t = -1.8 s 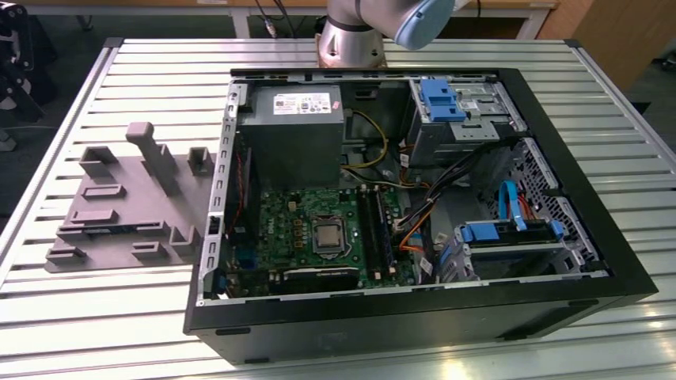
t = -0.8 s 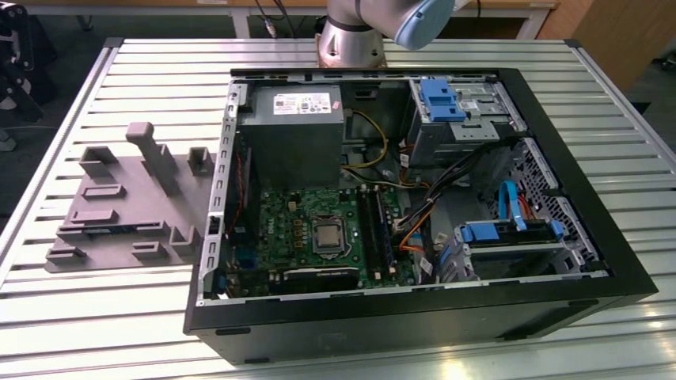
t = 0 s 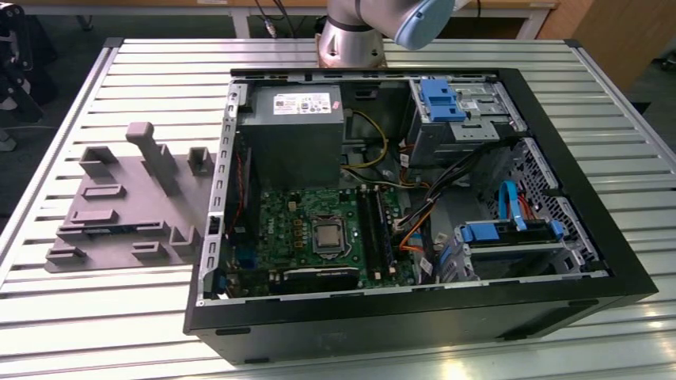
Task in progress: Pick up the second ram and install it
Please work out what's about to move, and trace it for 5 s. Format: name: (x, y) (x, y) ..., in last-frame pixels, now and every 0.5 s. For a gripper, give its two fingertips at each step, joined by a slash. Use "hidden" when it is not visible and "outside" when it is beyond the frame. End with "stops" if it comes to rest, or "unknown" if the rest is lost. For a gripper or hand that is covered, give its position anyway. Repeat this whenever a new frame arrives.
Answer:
gripper: (33, 138)/(33, 138) (33, 138)/(33, 138) (33, 138)/(33, 138) (33, 138)/(33, 138) (33, 139)/(33, 139) (33, 139)/(33, 139) (33, 139)/(33, 139) (38, 131)/(29, 147) (40, 125)/(24, 152) stops

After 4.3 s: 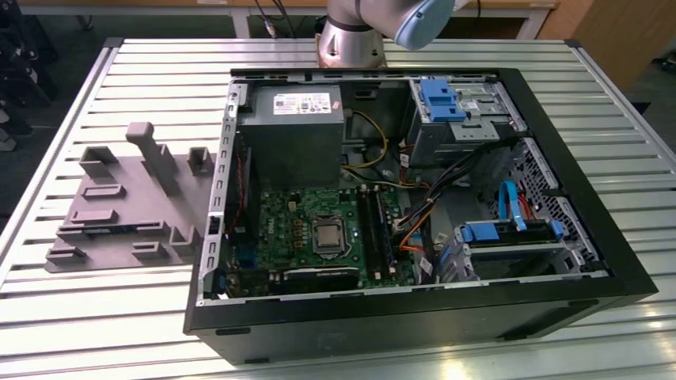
gripper: (40, 125)/(24, 152) (41, 125)/(25, 153) (41, 126)/(25, 153) (41, 127)/(26, 154) (42, 127)/(27, 154) (43, 128)/(27, 155) (50, 135)/(35, 162) (50, 136)/(36, 162) (51, 137)/(36, 163) stops

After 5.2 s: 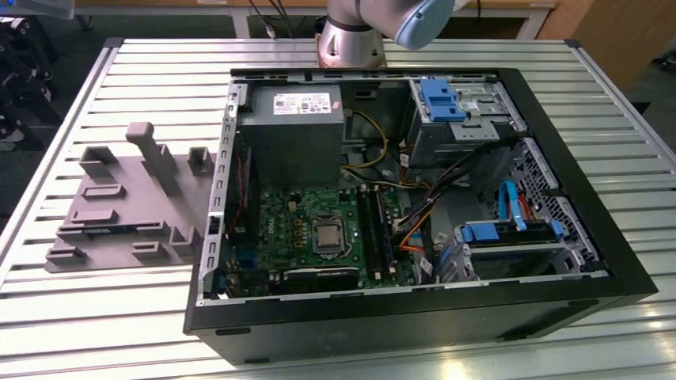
gripper: (54, 141)/(39, 167) (54, 142)/(39, 168) (57, 148)/(42, 175) (61, 154)/(47, 181) (65, 159)/(51, 186) (64, 166)/(51, 192) (64, 171)/(51, 197) (66, 175)/(54, 202) (69, 181)/(59, 206) (73, 186)/(63, 211) (77, 190)/(67, 216)

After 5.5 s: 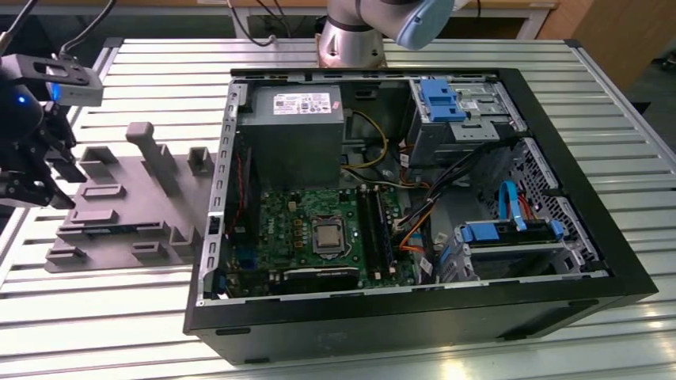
gripper: (81, 195)/(71, 221) (84, 200)/(75, 225) (87, 205)/(79, 230) (90, 208)/(81, 233) (91, 209)/(82, 234) (94, 212)/(86, 237) (98, 216)/(90, 240) (101, 219)/(94, 243) (105, 225)/(99, 244) (108, 227)/(102, 246) (111, 229)/(106, 247)

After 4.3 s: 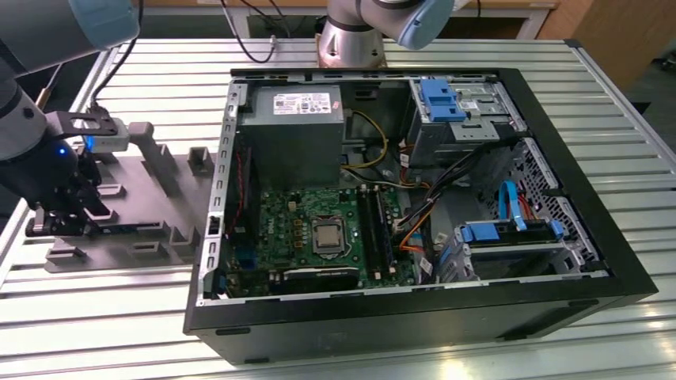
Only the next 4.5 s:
gripper: (107, 227)/(101, 245) (110, 228)/(104, 246) (112, 230)/(107, 248) (113, 232)/(108, 248) (114, 234)/(110, 247) stops

